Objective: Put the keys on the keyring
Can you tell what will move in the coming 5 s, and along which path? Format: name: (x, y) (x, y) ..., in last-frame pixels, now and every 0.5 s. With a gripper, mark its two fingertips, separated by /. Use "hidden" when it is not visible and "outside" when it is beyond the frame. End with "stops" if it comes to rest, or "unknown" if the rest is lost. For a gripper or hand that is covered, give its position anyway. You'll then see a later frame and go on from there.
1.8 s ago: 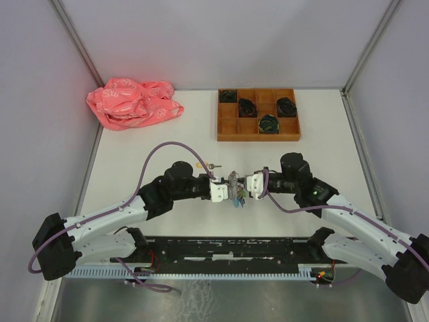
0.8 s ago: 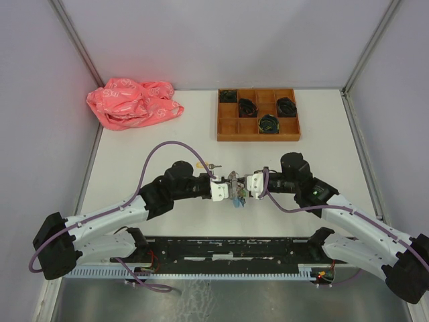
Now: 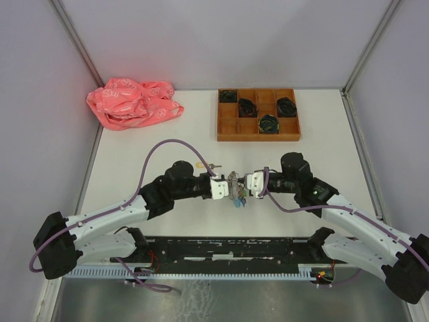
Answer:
small silver key: (230, 181) (230, 181) (231, 181) (232, 184) (231, 184) (230, 184) (230, 184) (231, 186) (231, 187) stops
robot's left gripper: (230, 182)/(230, 182) (232, 183)/(232, 183) (233, 183)/(233, 183) (231, 184)/(231, 184) (231, 185)/(231, 185) (227, 187)/(229, 189) (218, 177)/(222, 184) (224, 174)/(227, 183) (229, 176)/(230, 181) (230, 179)/(231, 182) (231, 182)/(231, 182)

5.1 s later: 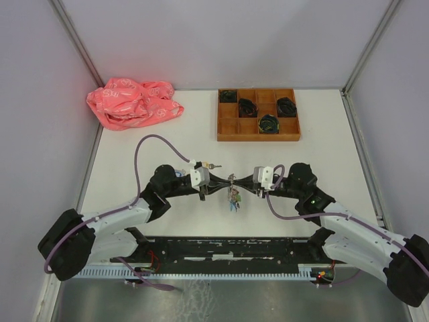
keyring with coloured keys: (233, 193) (225, 183) (219, 193) (222, 197) (223, 197) (225, 197) (224, 197) (225, 196) (226, 196) (228, 195) (231, 194)
robot's left gripper: (230, 182)/(230, 182) (223, 174)/(223, 174) (220, 184)/(220, 184) (221, 186)/(221, 186) (222, 188)/(222, 188) (223, 189)/(223, 189) (222, 185)/(223, 188) (216, 175)/(219, 186) (220, 181)/(221, 190) (221, 187)/(221, 187) (224, 187)/(224, 187)
robot's right gripper: (233, 182)/(233, 181) (237, 184)/(237, 176) (229, 183)/(228, 176) (224, 185)/(223, 178) (224, 188)/(224, 184) (224, 187)/(224, 186) (224, 186)/(224, 186) (226, 184)/(226, 184) (226, 185)/(226, 185) (226, 184)/(226, 184) (225, 181)/(225, 181)

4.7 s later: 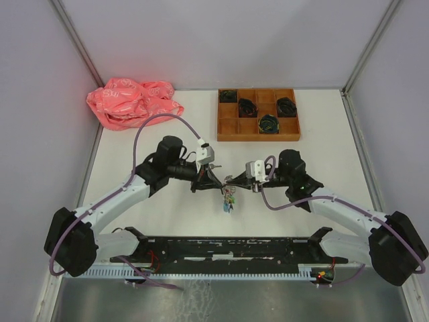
keyring with coloured keys: (229, 195) (231, 193) (226, 194) (225, 195) (222, 195) (219, 195) (219, 195) (220, 195) (222, 195) (225, 194) (228, 192)
robot's right gripper: (226, 183)/(226, 183) (225, 180)/(225, 180) (231, 187)/(231, 186) (231, 192)/(231, 186) (229, 194)/(228, 187) (229, 200)/(230, 193) (226, 196)/(227, 191) (226, 195)/(226, 195) (229, 191)/(229, 191) (226, 189)/(226, 189) (227, 187)/(227, 187)

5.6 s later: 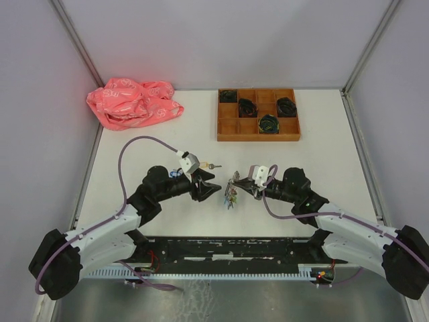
robot's left gripper: (215, 176)/(221, 186) (221, 177)/(225, 188) (227, 184)/(228, 191) (230, 186)/(230, 189) (230, 189)/(230, 189) (231, 192)/(231, 192) (231, 193)/(231, 193) (232, 193)/(232, 193) (228, 186)/(229, 193) (230, 185)/(230, 187) (231, 187)/(231, 187)
robot's right gripper: (233, 182)/(233, 182) (233, 185)/(233, 185) (233, 186)/(233, 186) (232, 187)/(232, 187) (232, 188)/(232, 187) (232, 191)/(232, 184) (233, 195)/(232, 189) (232, 191)/(232, 191) (233, 187)/(233, 187) stops

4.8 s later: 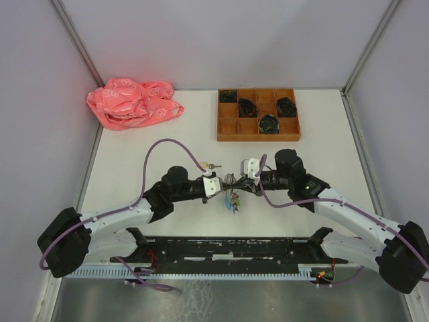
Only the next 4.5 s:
robot's left gripper: (230, 186)/(230, 187) (231, 188)/(231, 188) (232, 187)/(232, 187) (229, 183)/(229, 183) (231, 187)/(231, 187) (231, 190)/(231, 190) (232, 189)/(232, 189) (231, 189)/(231, 189) (233, 195)/(233, 195) (226, 179)/(229, 188)
robot's right gripper: (232, 186)/(232, 186) (231, 185)/(231, 185) (229, 179)/(229, 179) (233, 181)/(233, 181) (235, 187)/(235, 186) (235, 191)/(235, 189) (235, 187)/(235, 187) (233, 183)/(233, 183) (232, 174)/(232, 174) (234, 184)/(234, 184)

